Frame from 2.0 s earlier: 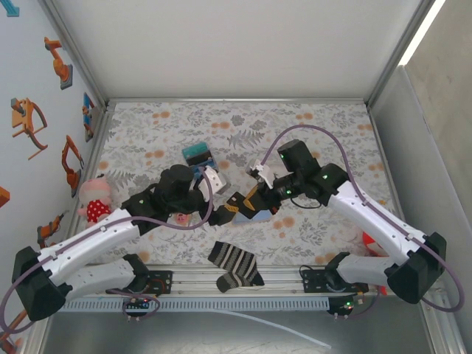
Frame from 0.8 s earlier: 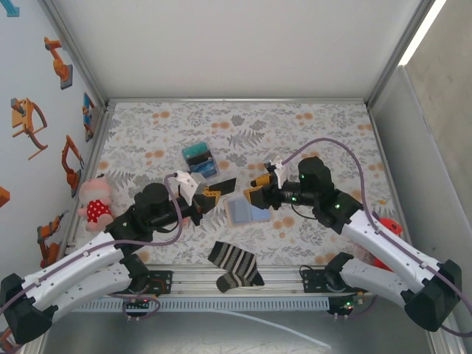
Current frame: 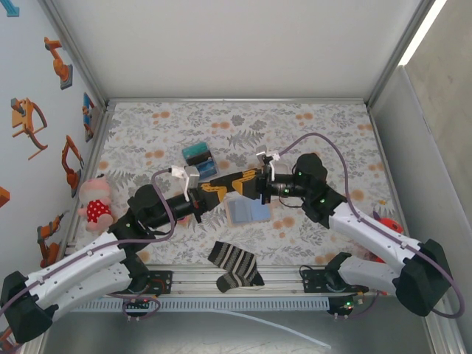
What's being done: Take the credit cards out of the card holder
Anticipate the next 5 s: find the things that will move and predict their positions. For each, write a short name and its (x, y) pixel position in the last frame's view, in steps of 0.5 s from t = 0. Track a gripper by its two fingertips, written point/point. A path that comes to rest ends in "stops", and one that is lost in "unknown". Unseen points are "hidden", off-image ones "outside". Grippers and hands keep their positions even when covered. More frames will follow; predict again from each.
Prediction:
black credit card: (227, 182) (229, 189) (232, 195) (232, 196) (228, 187) (205, 160) (199, 155) stops
robot's left gripper: (225, 189)/(225, 189) (211, 177)/(220, 192) (223, 176)/(231, 191) (228, 184)/(232, 194) (225, 182)/(225, 182) (205, 156)/(205, 156) (200, 148)/(200, 148) (201, 151)/(201, 151) (201, 152)/(201, 154) (197, 141)/(204, 154) (187, 142)/(204, 162)
robot's right gripper: (233, 184)/(233, 182) (236, 190)/(236, 190) (238, 195)/(238, 195) (237, 197)/(237, 197) (238, 198)/(242, 188) (242, 191)/(256, 175) (244, 184)/(262, 172) (246, 183)/(267, 172) (246, 182)/(266, 172) (245, 183)/(265, 174) (246, 191)/(264, 185)

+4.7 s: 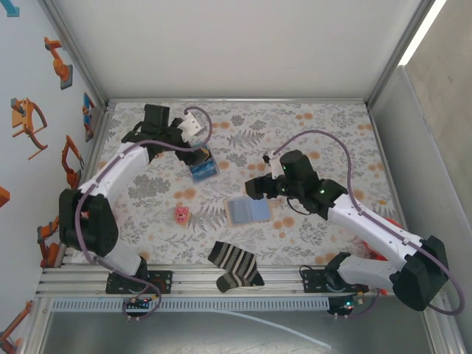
light blue card holder: (249, 210) (249, 210) (249, 210) (249, 210) (249, 210) (249, 210) (245, 211) (241, 212) stops
robot's left gripper: (193, 132)/(206, 153) (173, 148)/(196, 164) (151, 161)/(178, 166) (146, 165)/(174, 167) (147, 166)/(175, 167) (148, 166)/(176, 168) (150, 166)/(177, 168) (155, 164)/(182, 168) (173, 162)/(200, 171) (189, 171)/(214, 185) (192, 185)/(216, 198)
robot's right gripper: (247, 184)/(266, 177) (243, 197)/(261, 189) (230, 207)/(244, 200) (230, 214)/(238, 209) (232, 216)/(241, 211) (235, 213)/(238, 212) (235, 214)/(235, 214) (232, 211)/(232, 211) (242, 210)/(244, 210) (259, 213)/(263, 213) (269, 208)/(273, 208)

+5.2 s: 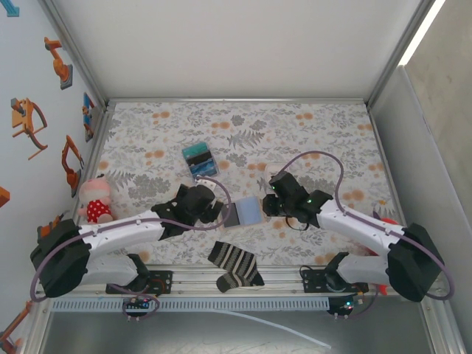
robot's left gripper: (193, 188)/(216, 201) (194, 196)/(216, 209) (197, 198)/(219, 211) (199, 197)/(220, 210) (198, 196)/(220, 210) (198, 197)/(219, 210) (198, 197)/(219, 211) (196, 197)/(217, 211) (196, 197)/(217, 211) (196, 196)/(217, 211) (204, 189)/(225, 203)
robot's right gripper: (266, 205)/(270, 205) (244, 207)/(248, 208) (238, 210)/(240, 211) (236, 213)/(238, 214) (235, 213)/(237, 213) (235, 213)/(238, 214) (235, 214)/(238, 215) (234, 214)/(235, 214) (235, 213)/(235, 213) (244, 213)/(244, 213) (244, 211)/(244, 211)

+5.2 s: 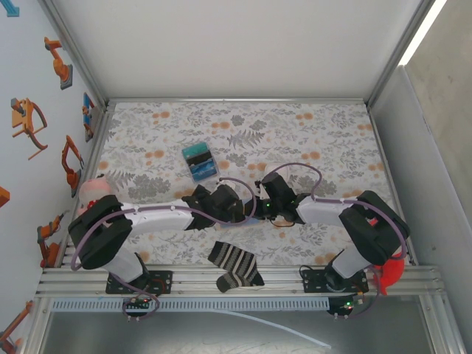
black credit card: (237, 212) (239, 210) (241, 207) (243, 202) (241, 199) (237, 204) (240, 215) (236, 212) (224, 197) stops
robot's left gripper: (206, 191)/(227, 206) (207, 194)/(228, 209) (206, 194)/(227, 209) (200, 184)/(223, 197) (190, 175)/(216, 186) (208, 175)/(226, 195) (231, 200)/(234, 210) (233, 208)/(233, 208) (215, 195)/(215, 195) (216, 190)/(217, 192) (216, 181)/(223, 193)
robot's right gripper: (244, 211)/(244, 211) (238, 209)/(241, 210) (237, 209)/(237, 209) (247, 200)/(247, 200) (243, 199)/(243, 199) (238, 202)/(238, 202) (241, 214)/(241, 214) (241, 215)/(243, 208) (237, 206)/(242, 198) (231, 196)/(231, 196) (233, 199)/(233, 199)

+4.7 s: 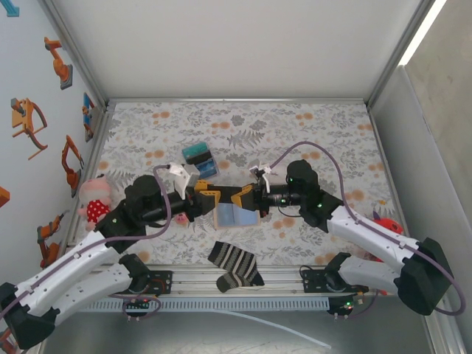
black credit card: (227, 194) (229, 198) (226, 200) (194, 166) (195, 157) (199, 156) stops
robot's left gripper: (213, 186)/(219, 194) (221, 184)/(227, 195) (226, 194)/(226, 194) (201, 160)/(201, 160) (199, 147)/(199, 147) (202, 152)/(202, 152) (201, 152)/(203, 155) (199, 148)/(200, 150) (197, 149)/(200, 154) (197, 146)/(202, 155) (168, 141)/(191, 156)
robot's right gripper: (233, 198)/(233, 198) (232, 201)/(232, 201) (232, 203)/(234, 200) (239, 194)/(246, 188) (246, 193)/(255, 190) (247, 195)/(256, 192) (246, 195)/(256, 192) (246, 195)/(255, 192) (246, 195)/(255, 193) (246, 196)/(254, 194) (227, 210)/(236, 205)

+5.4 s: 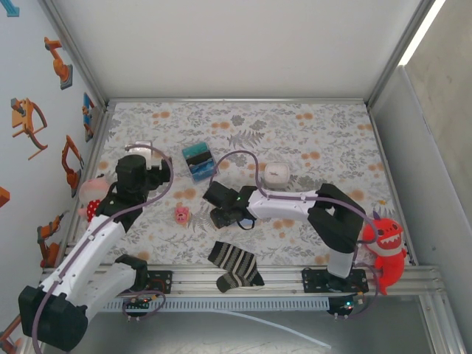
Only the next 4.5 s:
light blue card holder: (235, 213) (235, 213) (235, 213) (236, 213) (238, 213) (238, 213) (239, 213) (239, 213) (239, 213) (245, 213)
robot's left gripper: (134, 157)/(164, 159) (129, 164)/(158, 163) (130, 165)/(159, 163) (132, 160)/(162, 160) (138, 159)/(168, 160) (160, 165)/(188, 171) (188, 188)/(211, 203) (187, 200)/(211, 212) (198, 202)/(219, 216) (207, 203)/(228, 217)
robot's right gripper: (218, 219)/(228, 213) (217, 222)/(228, 216) (219, 221)/(228, 217) (226, 218)/(229, 216) (239, 216)/(245, 213) (253, 216)/(260, 214) (265, 210)/(270, 210) (264, 206)/(268, 206) stops

